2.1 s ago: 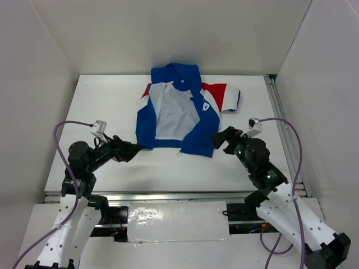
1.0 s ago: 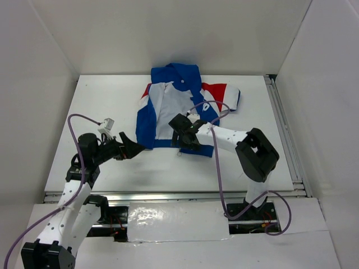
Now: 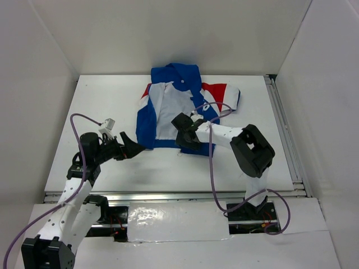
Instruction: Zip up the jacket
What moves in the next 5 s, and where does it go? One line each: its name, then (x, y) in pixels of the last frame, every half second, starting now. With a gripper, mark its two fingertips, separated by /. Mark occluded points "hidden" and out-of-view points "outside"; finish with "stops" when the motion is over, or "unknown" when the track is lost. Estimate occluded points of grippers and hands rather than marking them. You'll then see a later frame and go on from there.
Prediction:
blue, white and red jacket: (182, 110) (182, 110) (182, 110) (182, 110) (183, 111) (182, 113) (183, 113) (185, 115) (186, 117) stops
robot's left gripper: (133, 148)/(144, 147) (133, 148)/(144, 147) (133, 148)/(144, 147) (133, 148)/(144, 147) (133, 149)/(144, 147) (142, 148)/(153, 147) (161, 150)/(173, 151) (182, 144)/(196, 146) (181, 147)/(195, 148) (176, 145)/(190, 144) (170, 143)/(183, 143)
robot's right gripper: (180, 145)/(192, 149) (183, 145)/(194, 149) (183, 146)/(194, 149) (184, 146)/(193, 149) (190, 149)/(190, 149) (189, 143)/(189, 143) (193, 148)/(193, 148) (199, 150)/(199, 150) (206, 153)/(206, 153) (213, 161)/(214, 161) (207, 158)/(207, 158)

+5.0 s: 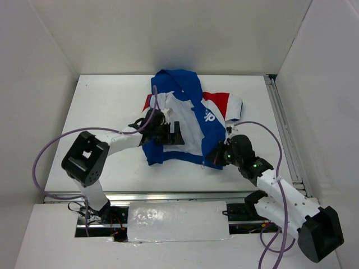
blue, white and red jacket: (187, 118) (187, 118) (187, 118) (187, 118) (187, 118) (187, 118) (187, 118) (187, 118) (186, 118) (185, 121) (182, 127)
robot's left gripper: (170, 142)/(184, 143) (160, 139)/(175, 141) (148, 160)/(164, 158) (145, 164)/(160, 163) (147, 162)/(160, 160) (144, 158)/(159, 155) (147, 161)/(156, 160) (151, 156)/(152, 156) (159, 158)/(159, 158) (171, 150)/(171, 150) (169, 152)/(169, 152)
robot's right gripper: (206, 157)/(206, 157) (201, 152)/(201, 152) (200, 153)/(200, 153) (200, 152)/(200, 152) (201, 153)/(201, 153) (200, 152)/(200, 152) (200, 153)/(200, 153) (199, 154)/(199, 154) (194, 153)/(194, 153) (179, 150)/(179, 150) (176, 150)/(176, 150)

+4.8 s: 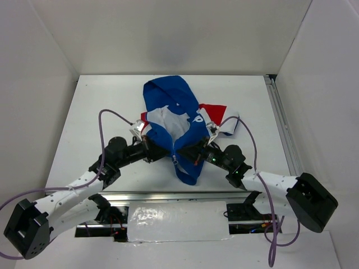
robot's left gripper: (170, 151)/(170, 151) (168, 152)/(168, 152) (169, 151)/(169, 151) (170, 149)/(170, 149) (169, 148)/(169, 148) (170, 149)/(170, 149) (172, 150)/(172, 150) (173, 149)/(173, 149) (175, 151)/(175, 151) (177, 155)/(177, 155) (176, 156)/(176, 156)
robot's right gripper: (177, 150)/(177, 150) (178, 147)/(178, 147) (178, 147)/(178, 147) (177, 148)/(177, 148) (178, 147)/(178, 147) (178, 146)/(178, 146) (177, 145)/(177, 145) (180, 141)/(180, 141) (178, 141)/(178, 141) (182, 143)/(182, 143) (176, 141)/(179, 142)

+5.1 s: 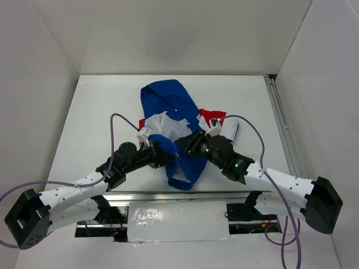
robot's right gripper: (176, 140)/(180, 143) (179, 137)/(191, 141) (178, 165)/(194, 159) (181, 170)/(197, 162) (177, 170)/(192, 160) (179, 162)/(195, 154) (183, 158)/(198, 151) (177, 157)/(191, 149) (181, 162)/(190, 156) (189, 155)/(196, 153) (183, 158)/(186, 156)

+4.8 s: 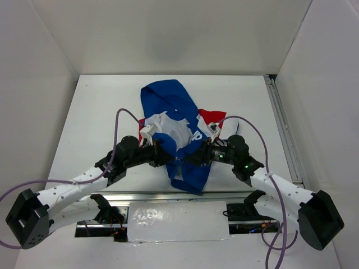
robot's right gripper: (183, 159)/(187, 157) (184, 158)/(187, 157) (180, 162)/(183, 161) (176, 156)/(177, 154) (170, 166)/(182, 158) (184, 167)/(197, 158) (178, 172)/(190, 162) (178, 168)/(190, 159) (182, 159)/(194, 152) (181, 148)/(195, 143) (179, 161)/(189, 154)

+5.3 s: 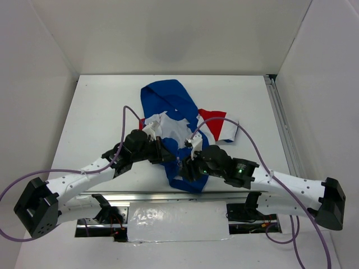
robot's right gripper: (178, 173)/(184, 166) (176, 176)/(182, 171) (171, 169)/(176, 165) (174, 171)/(180, 168) (176, 167)/(182, 164) (176, 163)/(180, 161) (179, 164)/(179, 164) (179, 158)/(179, 158) (180, 156)/(180, 156) (182, 153)/(182, 153) (185, 147)/(185, 147)

